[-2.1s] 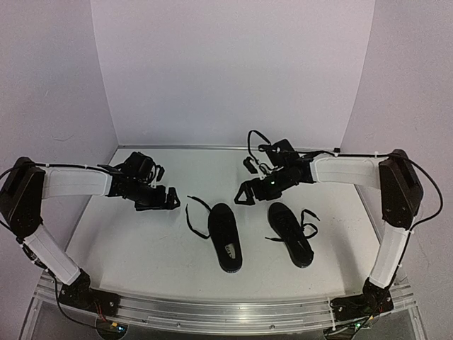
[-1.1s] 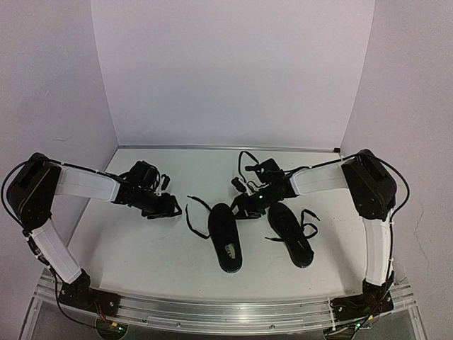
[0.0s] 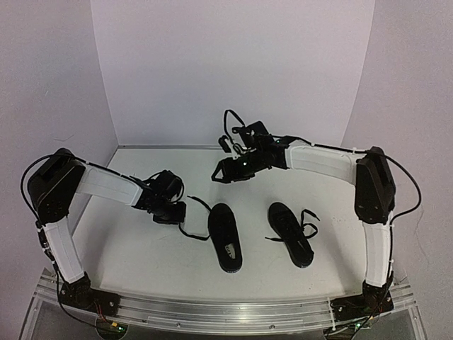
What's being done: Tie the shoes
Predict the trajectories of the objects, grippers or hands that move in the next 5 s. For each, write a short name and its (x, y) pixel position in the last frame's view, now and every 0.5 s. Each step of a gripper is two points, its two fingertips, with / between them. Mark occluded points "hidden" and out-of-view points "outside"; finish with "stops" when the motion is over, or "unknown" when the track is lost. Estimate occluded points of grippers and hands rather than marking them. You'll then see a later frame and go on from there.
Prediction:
black shoelace: (204, 223) (204, 224) (205, 225) (205, 225) (205, 225) (210, 216) (213, 206) (207, 210) (207, 220) (208, 230) (207, 232)
left gripper: (181, 224)/(184, 219) (183, 225)/(184, 221) (184, 225)/(184, 222) (185, 224)/(185, 222) (185, 224)/(185, 222) (187, 214)/(187, 211) (194, 202)/(194, 200) (202, 206)/(202, 204) (201, 214)/(201, 212) (200, 221)/(200, 219) (198, 220)/(198, 218)
right gripper: (212, 180)/(212, 176) (202, 191)/(201, 187) (196, 199)/(193, 195) (197, 203)/(194, 197) (194, 203)/(193, 200) (212, 182)/(211, 180) (221, 161)/(221, 159) (197, 172)/(197, 170) (207, 195)/(207, 193) (218, 219)/(217, 216) (223, 228)/(222, 226)

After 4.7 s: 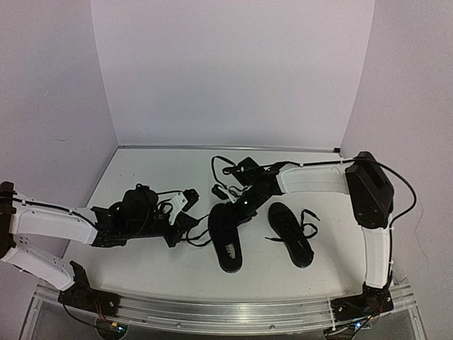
left gripper: (200, 222)/(200, 220) (196, 217)/(196, 215) (200, 213)/(200, 211) (213, 217)/(213, 214) (221, 228)/(221, 225) (227, 226)/(227, 224) (228, 224)/(228, 222) (228, 224)/(228, 222) (231, 226)/(231, 224) stops
right gripper: (223, 229)/(222, 227) (223, 228)/(222, 225) (224, 226)/(223, 224) (227, 226)/(227, 224) (228, 226)/(227, 223) (230, 222)/(230, 216) (233, 226)/(232, 221) (234, 233)/(233, 229) (231, 232)/(230, 226) (231, 232)/(230, 227) (233, 234)/(232, 231)

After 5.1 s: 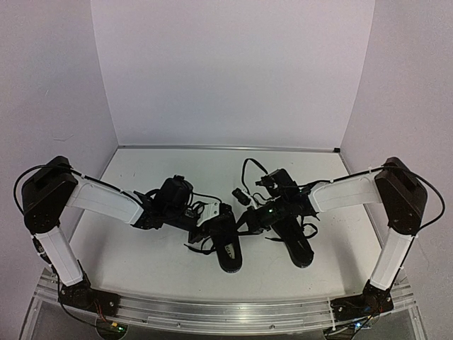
black shoelace: (214, 237) (214, 237) (214, 237) (214, 237) (221, 232) (225, 227) (227, 230) (228, 234) (229, 238) stops
left gripper: (231, 229)/(231, 222) (210, 230)/(208, 217) (190, 253)/(188, 242) (196, 250)/(196, 247) (180, 225)/(180, 223) (155, 213)/(156, 211) (150, 224)/(151, 222) (153, 233)/(153, 231) (165, 236)/(166, 232) (166, 227)/(168, 215) (172, 228)/(176, 216)
right gripper: (233, 234)/(232, 232) (234, 232)/(233, 230) (234, 232)/(234, 230) (237, 232)/(237, 230) (265, 232)/(265, 230) (301, 230)/(301, 228) (318, 235)/(318, 233) (320, 243)/(320, 241) (314, 242)/(314, 238) (305, 220)/(302, 213) (262, 245)/(261, 239)

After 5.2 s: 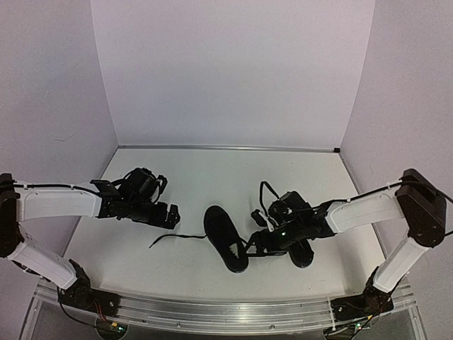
left gripper: (174, 229)/(180, 217) (175, 232)/(183, 223) (191, 242)/(196, 236) (203, 241)/(204, 237) (207, 239)/(207, 236) (209, 231)/(209, 229) (216, 225)/(216, 223) (223, 227)/(223, 225) (226, 228)/(226, 226) (221, 229)/(221, 225) (217, 233)/(217, 227)
right gripper: (244, 256)/(244, 250) (233, 255)/(233, 247) (240, 245)/(241, 239) (255, 237)/(255, 233) (257, 237)/(257, 233) (256, 236)/(257, 232) (252, 234)/(252, 230) (237, 231)/(237, 226) (227, 231)/(227, 225) stops

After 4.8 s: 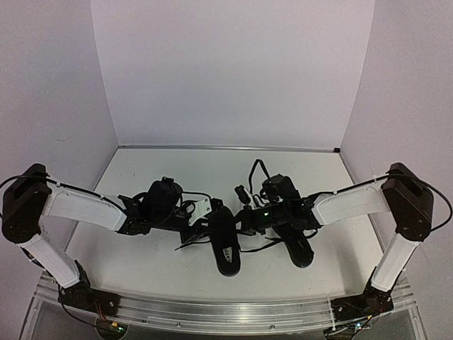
black shoelace: (229, 240) (231, 241) (231, 240) (231, 240) (231, 240) (231, 240) (231, 240) (231, 240) (231, 239) (225, 234) (218, 229)
left gripper: (213, 232)/(213, 225) (223, 234)/(223, 229) (226, 227)/(226, 225) (226, 227)/(226, 225) (226, 227)/(226, 224) (226, 226)/(226, 224) (226, 226)/(226, 224) (226, 226)/(226, 224) (226, 226)/(226, 224) (225, 228)/(225, 226) (225, 230)/(225, 228)
right gripper: (227, 229)/(227, 227) (228, 226)/(228, 223) (231, 226)/(231, 221) (247, 225)/(248, 221) (276, 254)/(278, 248) (277, 246)/(276, 240) (276, 246)/(274, 241) (272, 245)/(271, 241) (268, 243)/(268, 241) (244, 224)/(245, 222) (212, 201)/(213, 198)

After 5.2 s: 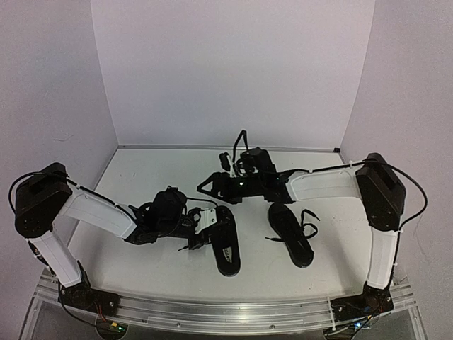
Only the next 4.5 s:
black shoelace: (214, 227) (216, 229) (217, 232) (217, 232) (217, 232) (215, 232) (214, 232) (213, 232) (209, 233) (210, 238)
left gripper: (224, 232)/(224, 229) (225, 232)/(225, 229) (227, 231)/(227, 229) (227, 232)/(227, 229) (219, 232)/(218, 225) (205, 229)/(203, 222) (197, 227)/(196, 222) (193, 224)/(193, 222) (185, 229)/(185, 227) (189, 253)/(189, 251)
right gripper: (197, 190)/(197, 187) (213, 210)/(214, 207) (224, 223)/(224, 221) (226, 228)/(226, 225) stops

